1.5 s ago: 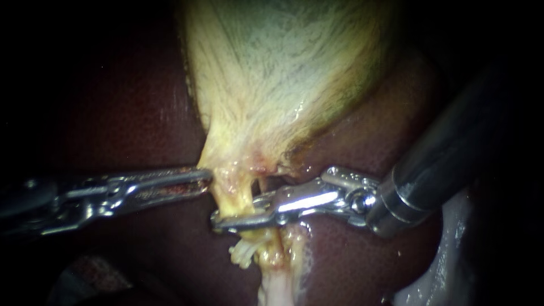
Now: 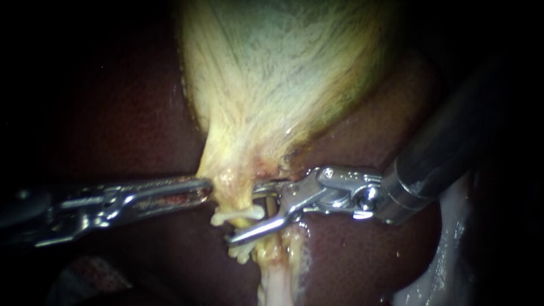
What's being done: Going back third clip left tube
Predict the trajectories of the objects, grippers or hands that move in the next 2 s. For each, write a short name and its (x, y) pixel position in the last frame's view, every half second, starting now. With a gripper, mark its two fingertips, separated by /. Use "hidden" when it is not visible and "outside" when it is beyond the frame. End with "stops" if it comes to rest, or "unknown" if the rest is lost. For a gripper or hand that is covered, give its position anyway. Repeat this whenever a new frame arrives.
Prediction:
white surgical clip: (238, 215) (239, 215) (238, 212) (239, 212) (254, 210)
left gripper: (212, 184)/(210, 196) (211, 176)/(208, 188) (211, 175)/(208, 187) (212, 175)/(209, 187) (230, 176)/(227, 187)
right gripper: (237, 190)/(228, 242) (244, 211)/(249, 258) (287, 198)/(297, 246) (325, 169)/(332, 221) (325, 171)/(332, 224)

